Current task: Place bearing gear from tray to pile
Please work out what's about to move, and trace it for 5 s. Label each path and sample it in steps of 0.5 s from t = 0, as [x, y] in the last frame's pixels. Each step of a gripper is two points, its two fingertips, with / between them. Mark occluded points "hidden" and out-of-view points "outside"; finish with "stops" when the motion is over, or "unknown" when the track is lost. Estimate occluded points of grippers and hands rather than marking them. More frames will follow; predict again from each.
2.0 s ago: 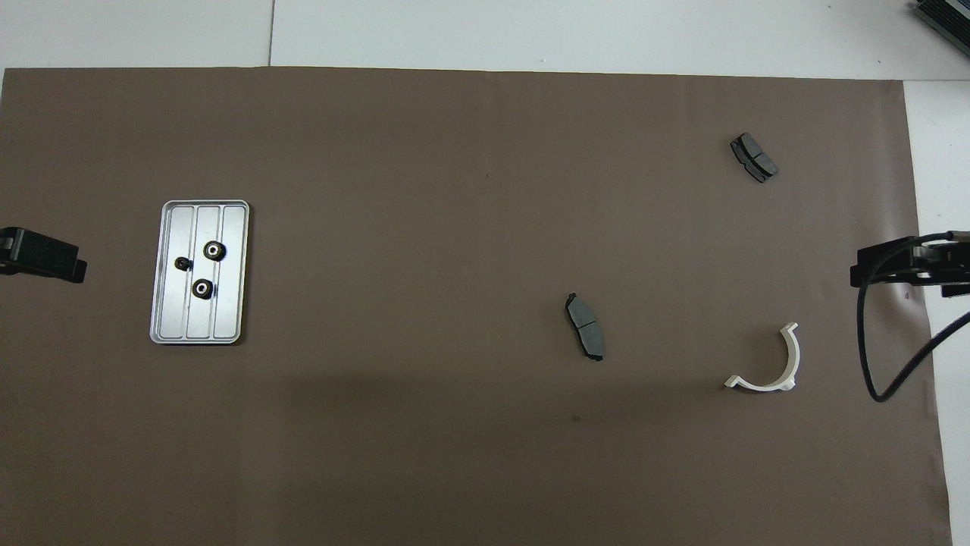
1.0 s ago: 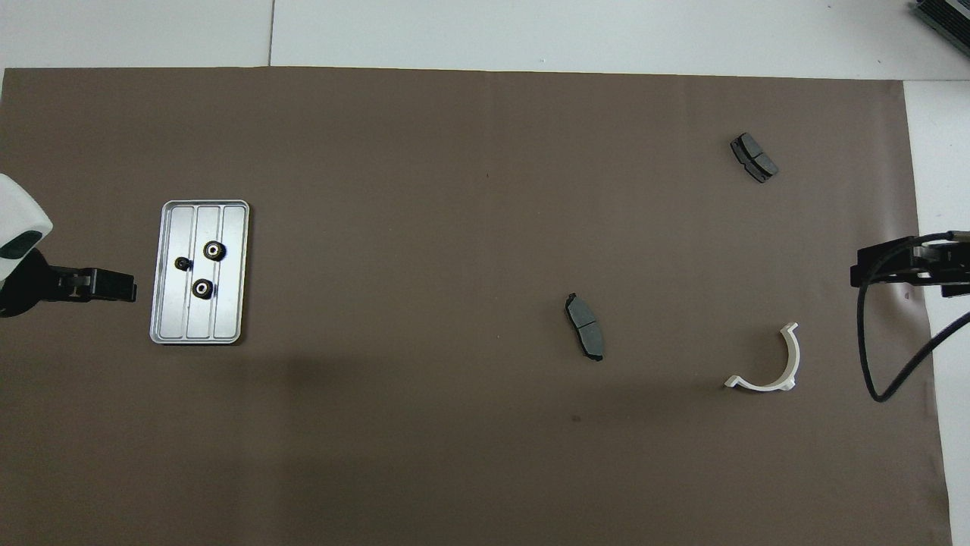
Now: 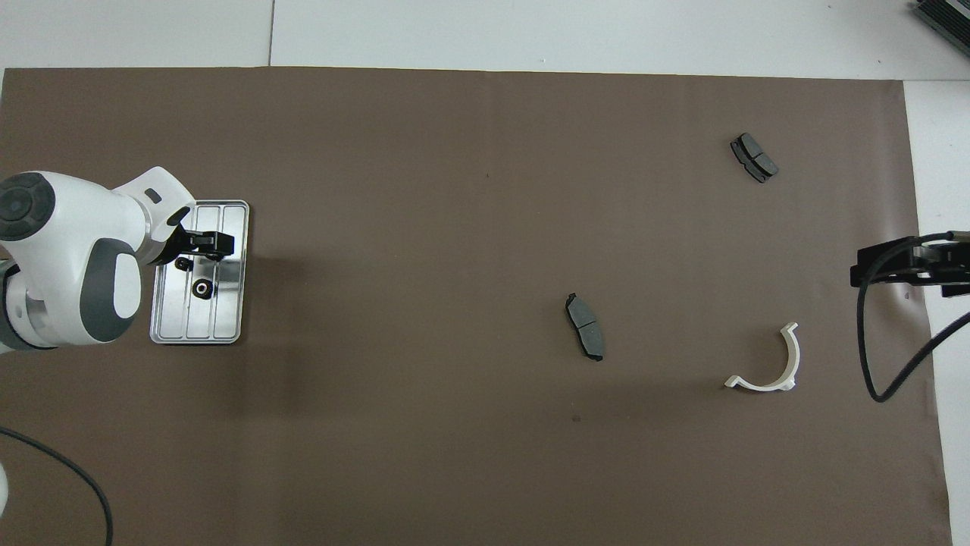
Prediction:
black bearing gear with silver centre: [215, 250] [215, 250] [215, 250] [215, 231] [303, 226] hidden hidden hidden [488, 322] [488, 322] hidden
robot's left gripper: [223, 245]/[173, 246] [228, 249]/[189, 249] [227, 251]/[201, 252] [222, 246]/[202, 246] [282, 221]/[261, 225] [436, 280]/[416, 286] [500, 318]/[480, 323] [518, 303]/[467, 316] [370, 218]/[319, 246] [241, 234]/[187, 248] [209, 270]/[159, 279]
robot's right gripper: [943, 285]/[858, 276] [942, 285]/[857, 276] [942, 285]/[857, 276] [939, 285]/[854, 276] [936, 281]/[850, 273] [936, 280]/[851, 272] [931, 275]/[846, 267] [896, 267]/[817, 263] [756, 269]/[684, 272] [592, 286]/[530, 286] [528, 301]/[472, 302]

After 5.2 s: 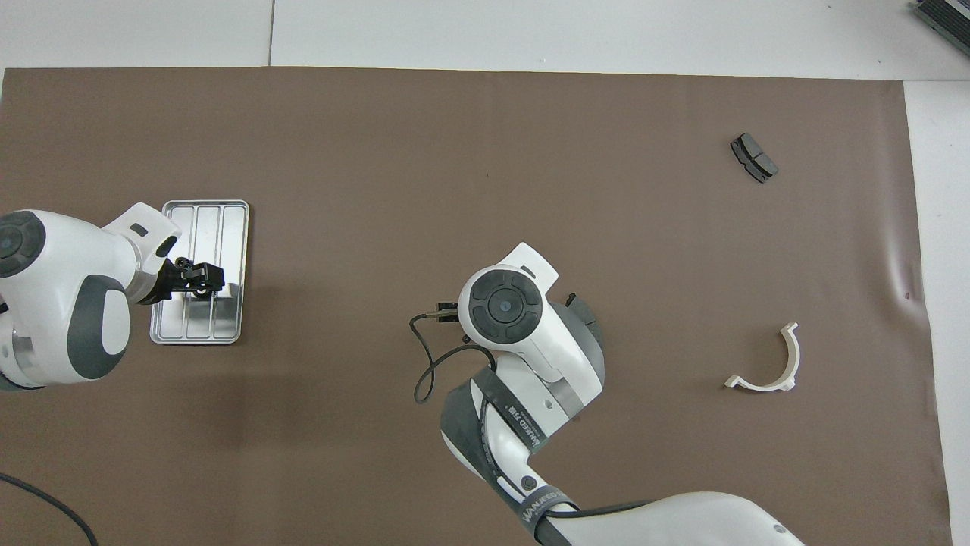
black bearing gear with silver centre: [202, 288] [202, 288] [203, 286] [219, 254] [278, 232] [347, 242] [397, 256] hidden hidden [461, 309] [461, 309]
robot's left gripper: [215, 281]/[167, 290] [220, 292]/[181, 300] [212, 293]/[196, 296] [209, 261]/[191, 264] [286, 240]/[269, 245] [331, 250]/[314, 255] [394, 272]/[377, 276] [469, 312]/[451, 315] [473, 286]/[422, 298] [287, 224]/[230, 243] [184, 232]/[128, 241]
robot's right gripper: [516, 308]/[462, 311] [522, 326]/[471, 329] [513, 317]/[466, 320] [510, 317]/[468, 319] [508, 314]/[471, 317] [502, 314]/[483, 316] [583, 265]/[562, 265] [734, 222]/[712, 223] [758, 222]/[738, 223] [766, 219]/[719, 222] [668, 235]/[612, 239]

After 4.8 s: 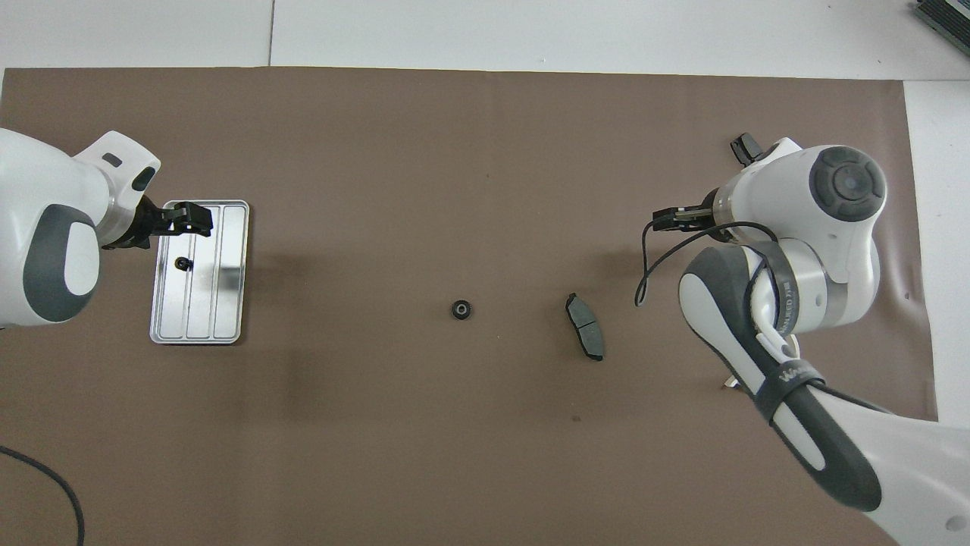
black bearing gear with silver centre: [461, 309] [461, 309] hidden hidden hidden hidden hidden hidden hidden hidden [694, 281]
small black bearing gear: [182, 264] [182, 264] [182, 264] [182, 263] [192, 256] [237, 221] [329, 227] hidden hidden hidden [467, 318]
robot's left gripper: [202, 227]/[145, 239] [198, 243]/[148, 250] [205, 256]/[166, 262] [199, 259]/[175, 262] [196, 255]/[182, 257] [234, 228]/[220, 232] [305, 230]/[291, 235] [432, 277]/[418, 281] [487, 312]/[464, 316] [480, 266]/[426, 282] [320, 197]/[262, 223]
robot's right gripper: [719, 220]/[664, 223] [590, 268]/[533, 272] [499, 311]/[445, 315] [489, 307]/[438, 314] [489, 301]/[438, 309] [472, 299]/[450, 303] [493, 281]/[473, 282] [645, 222]/[622, 223] [721, 248]/[700, 250] [708, 270]/[686, 273] [692, 248]/[637, 251]

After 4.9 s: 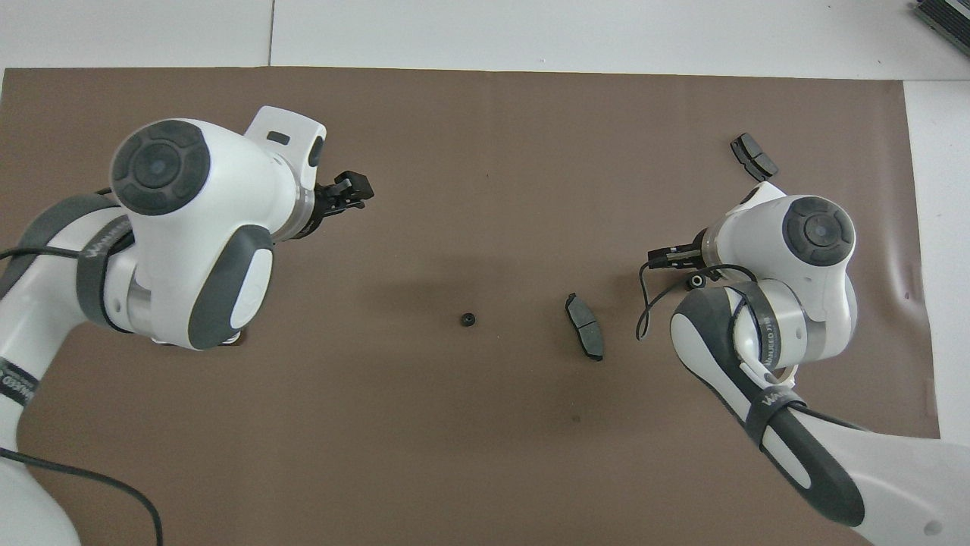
small black bearing gear: [467, 318] [467, 318] [467, 318] hidden hidden hidden hidden hidden hidden hidden [682, 212]
robot's left gripper: [355, 199]/[299, 228] [223, 204]/[158, 220] [137, 219]/[56, 236] [94, 228]/[0, 234] [113, 221]/[27, 220] [49, 242]/outside [47, 248]/outside [91, 243]/[6, 234] [94, 242]/[9, 235] stops
robot's right gripper: [712, 254]/[661, 259] [624, 246]/[567, 247] [522, 296]/[467, 300] [493, 318]/[441, 325] [492, 311]/[447, 318] [477, 311]/[463, 313] [479, 304]/[465, 306] [585, 229]/[570, 229] [685, 200]/[671, 200] [697, 205]/[675, 205] [732, 187]/[678, 188]

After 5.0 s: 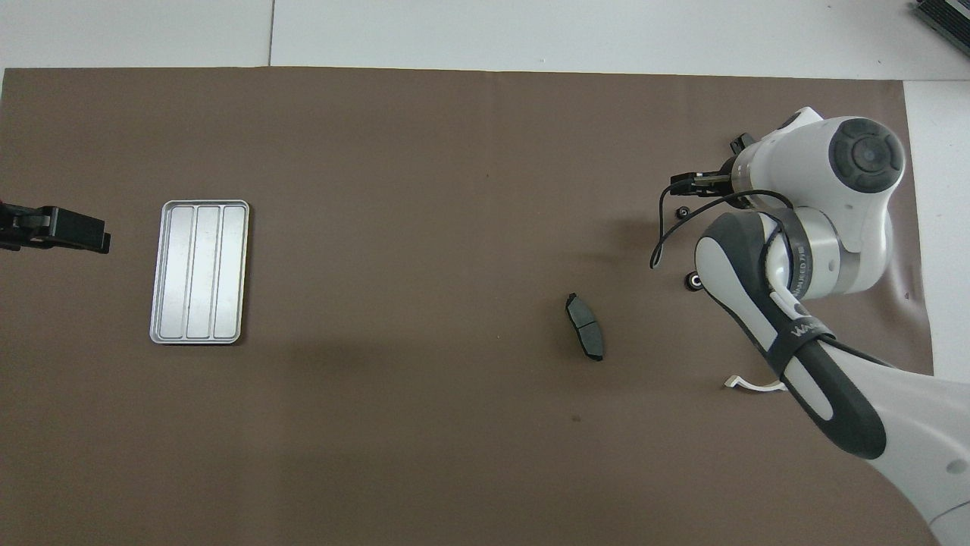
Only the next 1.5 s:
robot's right gripper: [735, 187]/[680, 187] [822, 206]/[754, 203] [917, 252]/[833, 246] [933, 269]/[848, 260]

